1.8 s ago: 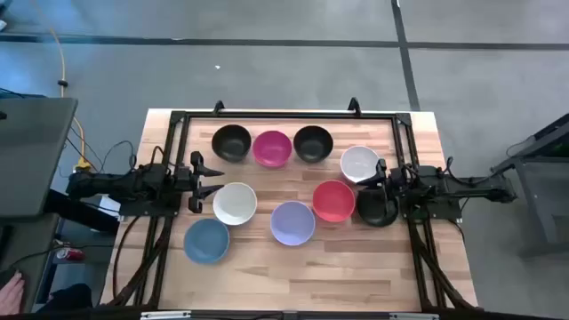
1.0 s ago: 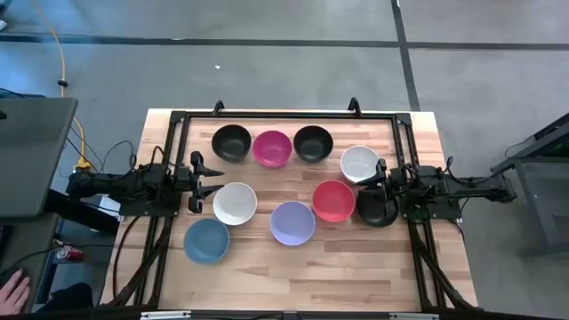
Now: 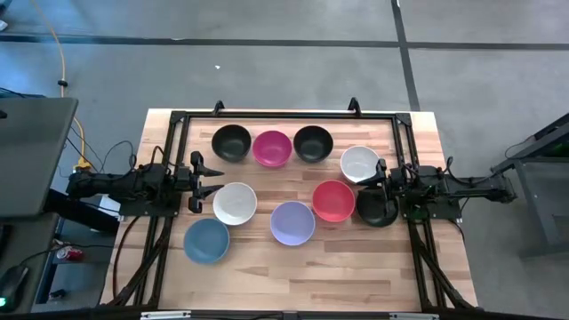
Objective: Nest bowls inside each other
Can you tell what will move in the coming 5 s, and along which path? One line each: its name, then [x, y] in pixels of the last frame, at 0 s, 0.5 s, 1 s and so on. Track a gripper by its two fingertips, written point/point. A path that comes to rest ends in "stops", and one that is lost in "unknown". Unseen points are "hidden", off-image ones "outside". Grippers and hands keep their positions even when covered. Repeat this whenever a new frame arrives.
robot's right gripper: [357, 191]/[356, 184] [357, 191]/[356, 184] [357, 191]/[356, 184] [357, 191]/[356, 184] [358, 190]/[356, 184] [363, 184]/[361, 178] [364, 159]/[366, 156] [376, 148]/[381, 147] [372, 149]/[378, 147] stops

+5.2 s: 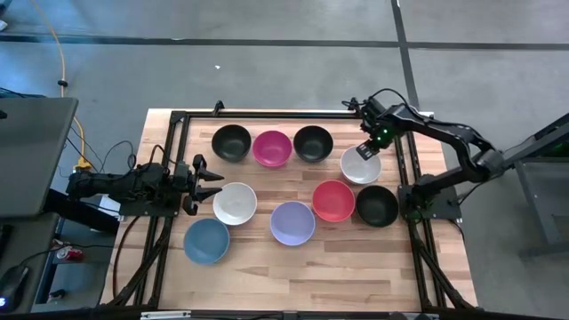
white bowl: [361, 164] [355, 159] [352, 154] [346, 133] [319, 131] [314, 140] [310, 147] stops
robot's left gripper: [224, 179]/[222, 189] [224, 179]/[223, 189] [225, 181]/[223, 190] [225, 181]/[224, 191] [225, 181]/[224, 191] [225, 181]/[224, 191] [225, 181]/[224, 191] [225, 181]/[224, 191] [223, 177]/[221, 187] [222, 166]/[222, 175] [215, 137]/[220, 143]
robot's right gripper: [370, 152]/[374, 148] [367, 148]/[368, 148] [366, 143]/[366, 143] [362, 123]/[362, 123] [332, 120]/[332, 120] [326, 130]/[326, 130] [321, 137]/[321, 137] [318, 132]/[322, 129] [311, 131]/[313, 126] [322, 145]/[320, 136] [333, 150]/[331, 140]

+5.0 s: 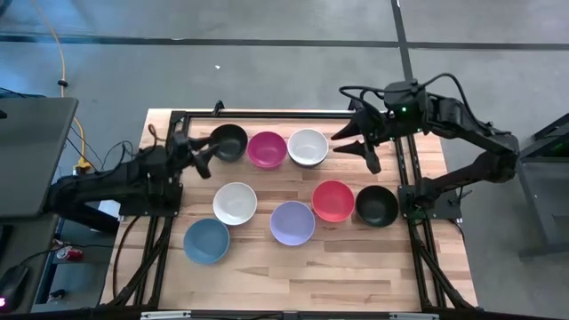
black bowl: [228, 142] [228, 142] [228, 142] [228, 142] [228, 142] [227, 143] [227, 145] [226, 139] [230, 130] [245, 112] [289, 127]
robot's left gripper: [215, 137]/[220, 143] [215, 128]/[222, 133] [212, 124]/[219, 129] [212, 128]/[218, 134] [211, 131]/[217, 137] [212, 133]/[215, 136] [215, 131]/[215, 132] [213, 126]/[213, 126] [216, 116]/[216, 116] [232, 99]/[232, 99] [278, 112]/[278, 112]
robot's right gripper: [333, 150]/[331, 140] [333, 151]/[333, 141] [337, 161]/[337, 151] stops

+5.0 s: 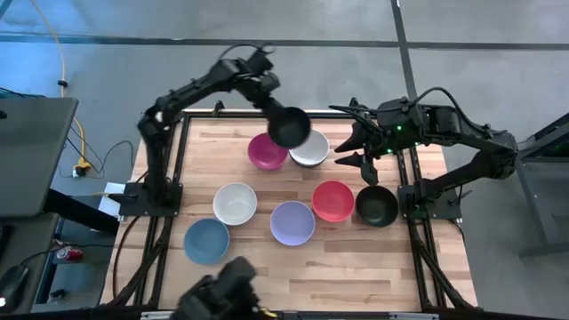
black bowl: [289, 127] [309, 140] [309, 140] [307, 146] [305, 150] stops
robot's left gripper: [278, 112]/[278, 112] [299, 123]/[299, 123] [299, 124]/[299, 124] [296, 130]/[296, 130] [295, 132]/[295, 132] [295, 135]/[295, 135] [297, 133]/[298, 137] [266, 122]/[268, 128] [268, 123]/[268, 129] [263, 128]/[263, 134] [261, 128]/[261, 132]
robot's right gripper: [335, 162]/[335, 153] [338, 167]/[338, 158] stops

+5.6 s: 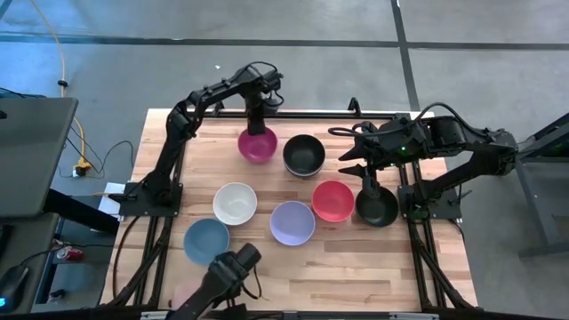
white bowl: [304, 156] [304, 156] [304, 156] [304, 156] [304, 156] [304, 156] [303, 156] [295, 159] [292, 162] stops
black bowl: [304, 158] [304, 158] [304, 158] [304, 158] [304, 158] [304, 159] [303, 159] [295, 161] [292, 164] [290, 167] [289, 168]
black bowl: [304, 155] [304, 155] [304, 155] [304, 155] [304, 155] [304, 155] [303, 155] [295, 157] [292, 160] stops
magenta bowl: [257, 144] [266, 139] [275, 134] [287, 138] [300, 145] [303, 148] [302, 151] [295, 155] [292, 158] [290, 160] [288, 162]
robot's left gripper: [255, 126]/[255, 126] [260, 113]/[260, 113] [268, 114]/[268, 114] [285, 122]/[285, 122] [299, 125]/[299, 125] [298, 126]/[298, 126] [300, 132]/[300, 132] [289, 136]/[289, 136] [286, 140]/[286, 140] [286, 140]/[286, 140] [286, 145]/[286, 145]

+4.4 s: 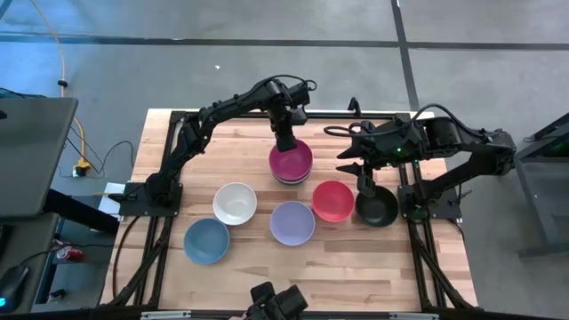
robot's left gripper: [286, 141]/[286, 141] [285, 145]/[285, 145] [285, 143]/[285, 143] [287, 140]/[288, 144] [268, 120]/[269, 126] [234, 103]/[235, 112] [213, 106]/[215, 115] [214, 108]/[215, 117] [214, 108]/[215, 117] [214, 110]/[215, 119] [215, 116]/[216, 125]
robot's right gripper: [336, 169]/[337, 159] [334, 170]/[335, 160] [332, 171]/[333, 161] [332, 171]/[333, 161] [352, 166]/[355, 158] [349, 182]/[354, 175] [345, 183]/[349, 177] [344, 187]/[349, 182] [345, 190]/[349, 186] stops

